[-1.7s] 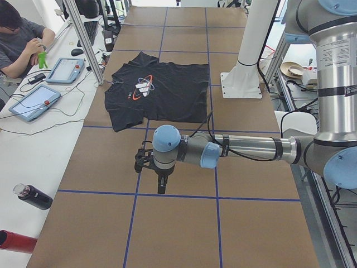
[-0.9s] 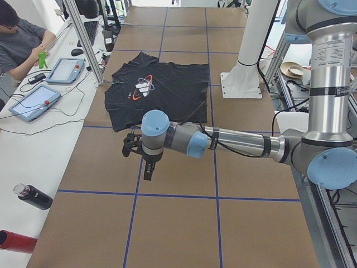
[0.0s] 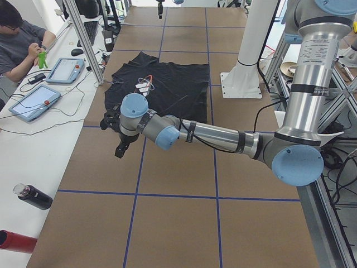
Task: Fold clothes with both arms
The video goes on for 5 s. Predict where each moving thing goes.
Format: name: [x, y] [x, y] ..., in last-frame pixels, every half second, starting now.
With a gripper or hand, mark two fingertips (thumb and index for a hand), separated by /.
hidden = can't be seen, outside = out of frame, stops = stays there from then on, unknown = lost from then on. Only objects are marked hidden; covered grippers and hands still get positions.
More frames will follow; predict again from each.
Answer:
hand on the left: [40, 47]/[44, 51] [41, 47]/[44, 51] [40, 47]/[44, 51] [40, 47]/[43, 51] [40, 47]/[43, 51] [37, 47]/[39, 51] [35, 47]/[35, 51] [24, 43]/[22, 45] [10, 38]/[5, 37] stops
robot's left gripper: [121, 154]/[132, 138] [113, 151]/[123, 136] [111, 146]/[120, 131] [110, 145]/[118, 130] stops
robot's right gripper: [161, 19]/[160, 16] [154, 31]/[152, 27] [147, 44]/[144, 39] [142, 51]/[139, 46] [143, 55]/[140, 50] [143, 55]/[141, 51] [143, 55]/[141, 52] [141, 54]/[141, 53] [139, 53]/[139, 53] [141, 62]/[141, 62] [136, 70]/[136, 70]

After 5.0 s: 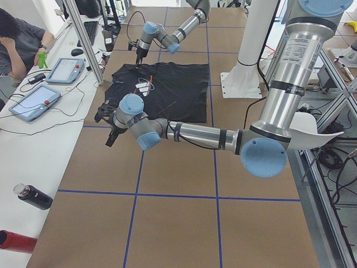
hand on the left: [10, 39]/[5, 37] [10, 39]/[5, 37] [10, 42]/[7, 40] [10, 47]/[10, 44] [14, 50]/[16, 47] [27, 48]/[30, 47] [41, 46]/[44, 48] stops
robot's left gripper: [109, 143]/[117, 128] [109, 143]/[116, 128] [106, 139]/[112, 125] [110, 131]/[113, 118] [115, 131]/[118, 119] [117, 131]/[119, 121] [117, 132]/[119, 123] [116, 131]/[118, 123] [116, 129]/[118, 123] [116, 127]/[117, 124] [115, 119]/[115, 119]
robot's right gripper: [136, 70]/[136, 70] [135, 70]/[135, 70] [136, 69]/[137, 66] [145, 61]/[146, 58] [151, 55]/[152, 53] stops

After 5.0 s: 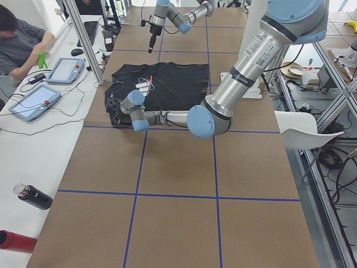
robot's left gripper: [115, 119]/[115, 119] [120, 104]/[120, 104] [122, 89]/[122, 89] [126, 82]/[126, 82] [126, 86]/[125, 77] [133, 92]/[132, 79] [148, 102]/[146, 88] [158, 108]/[157, 93] [159, 107]/[159, 92] [162, 103]/[162, 87] [162, 102]/[163, 86]
robot's right gripper: [150, 53]/[151, 50] [150, 53]/[151, 50] [151, 53]/[152, 50] [151, 51]/[152, 49] [151, 51]/[152, 49] [155, 50]/[157, 48] [169, 52]/[172, 50] [189, 56]/[190, 54] [203, 61]/[203, 59] [208, 64]/[207, 62] [209, 66]/[209, 63]

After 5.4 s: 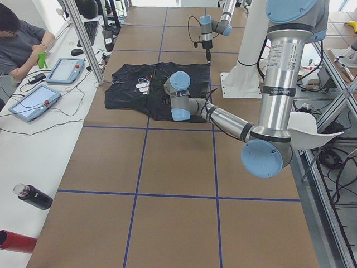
robot's left gripper: [162, 102]/[163, 86] [162, 102]/[163, 87] [162, 103]/[162, 87] [162, 103]/[162, 87] [162, 102]/[162, 87] [162, 102]/[162, 86] [166, 107]/[166, 92] [180, 113]/[179, 98] [192, 113]/[190, 99] [199, 118]/[196, 105] [202, 121]/[199, 108]

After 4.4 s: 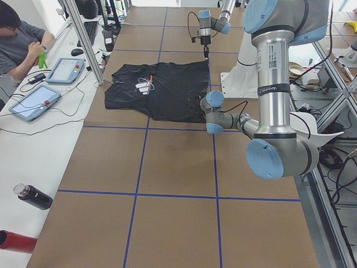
black printed T-shirt: [160, 90] [160, 90] [160, 90] [160, 90] [160, 90] [160, 90] [160, 90] [160, 90] [160, 90] [166, 89] [173, 87]
robot's left gripper: [199, 117]/[196, 104] [202, 121]/[199, 108] [204, 121]/[201, 108] [205, 121]/[202, 108] [206, 122]/[203, 109] [206, 122]/[203, 110] [206, 121]/[203, 111] [205, 119]/[204, 116] [205, 115]/[205, 114] [209, 112]/[209, 112] [218, 107]/[218, 107]
robot's right gripper: [207, 63]/[207, 63] [206, 62]/[207, 62] [206, 62]/[206, 62] [206, 62]/[206, 62] [205, 61]/[206, 61] [205, 61]/[205, 61] [205, 61]/[205, 61] [205, 61]/[205, 61] [205, 61]/[205, 61] [208, 58]/[208, 58] [217, 54]/[217, 53]

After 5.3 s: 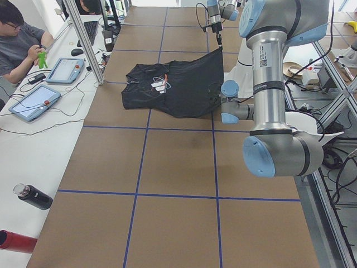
black printed T-shirt: [176, 87] [183, 86] [180, 88] [172, 86] [166, 85] [164, 84] [161, 84] [160, 84] stops
green-handled reacher tool: [42, 59] [42, 59] [42, 59] [42, 59] [42, 59] [42, 59] [42, 59] [42, 59] [42, 59] [38, 51] [31, 40]
hand on the left: [41, 47]/[45, 50] [41, 47]/[45, 50] [41, 47]/[45, 50] [41, 47]/[45, 50] [41, 47]/[45, 50] [41, 47]/[45, 50] [41, 46]/[45, 50] [41, 47]/[45, 50] [39, 46]/[42, 49] [34, 43]/[35, 47] [29, 42]/[30, 46]
robot's left gripper: [225, 103]/[224, 103] [233, 98]/[233, 98] [215, 90]/[215, 90] [199, 90]/[199, 90] [194, 91]/[193, 90] [176, 92]/[176, 92] [157, 94]/[157, 93] [147, 97]/[147, 96] [142, 105]/[141, 104] [141, 107]/[140, 106] [139, 101]/[139, 101]
robot's right gripper: [222, 50]/[222, 50] [225, 46]/[225, 46] [211, 52]/[211, 52] [190, 45]/[190, 45] [175, 37]/[175, 38] [167, 39]/[167, 39] [162, 39]/[162, 39] [157, 42]/[157, 42] [154, 46]/[155, 46] [152, 48]/[152, 48] [149, 48]/[149, 49]

